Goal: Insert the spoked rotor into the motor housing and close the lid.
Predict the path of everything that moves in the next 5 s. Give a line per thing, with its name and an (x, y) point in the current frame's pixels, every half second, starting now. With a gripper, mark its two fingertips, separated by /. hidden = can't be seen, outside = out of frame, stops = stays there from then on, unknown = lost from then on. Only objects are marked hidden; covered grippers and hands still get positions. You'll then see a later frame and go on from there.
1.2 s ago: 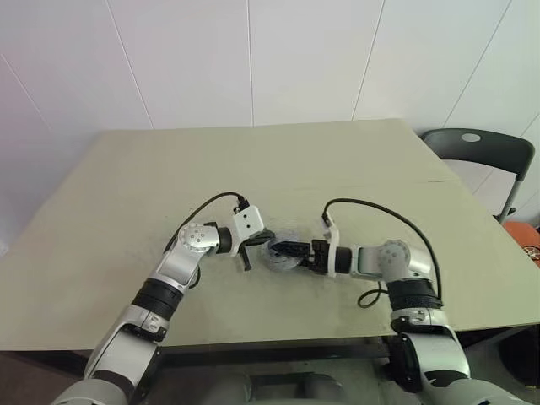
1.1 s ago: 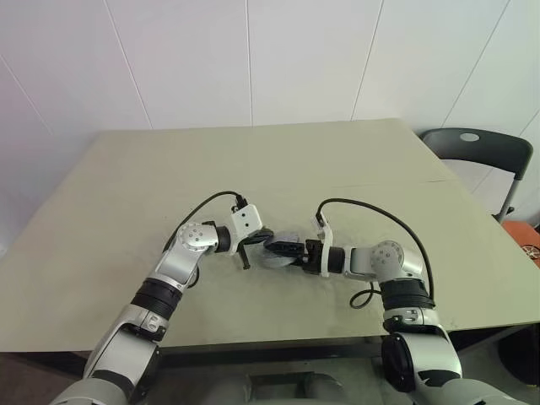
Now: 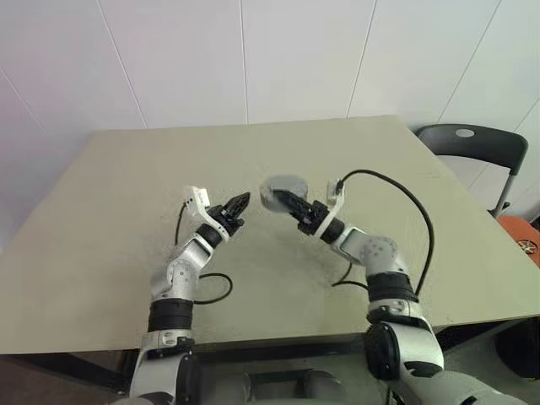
grey round motor housing: (283, 194) (278, 182) (276, 185) (276, 188) (266, 191) (234, 195) (202, 199) (192, 206) (181, 214) (176, 219) (173, 222)
left gripper: (250, 192)/(249, 200) (258, 169)/(257, 181) (267, 166)/(265, 182) (268, 166)/(267, 182) (257, 170)/(255, 185) (222, 178)/(222, 192) (187, 186)/(189, 199) (176, 192)/(181, 207) (165, 200)/(172, 215) (163, 202)/(175, 218) (150, 208)/(182, 221)
right gripper: (272, 191)/(274, 202) (266, 177)/(268, 190) (262, 182)/(264, 194) (262, 186)/(264, 197) (271, 182)/(272, 193) (274, 174)/(273, 186) (277, 166)/(274, 178) (272, 169)/(269, 182) (273, 172)/(270, 183) (271, 178)/(270, 187) (268, 183)/(268, 191)

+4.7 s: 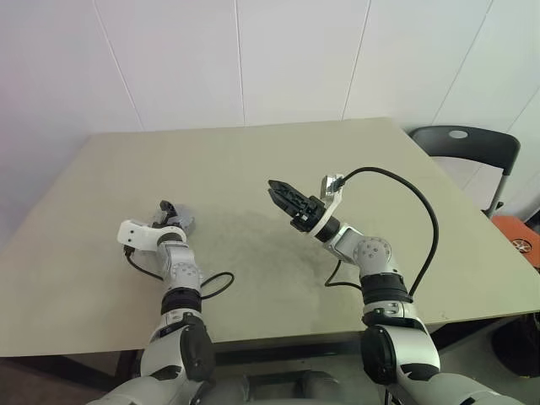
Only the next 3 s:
left gripper: (162, 202)/(177, 219) (143, 212)/(185, 223) (153, 186)/(183, 178) (217, 195)/(246, 211) (223, 202)/(249, 222) (226, 204)/(251, 226) (227, 203)/(252, 226)
right gripper: (268, 181)/(268, 190) (267, 184)/(267, 192) (301, 189)/(288, 193) (319, 192)/(299, 208) (323, 197)/(303, 215) stops

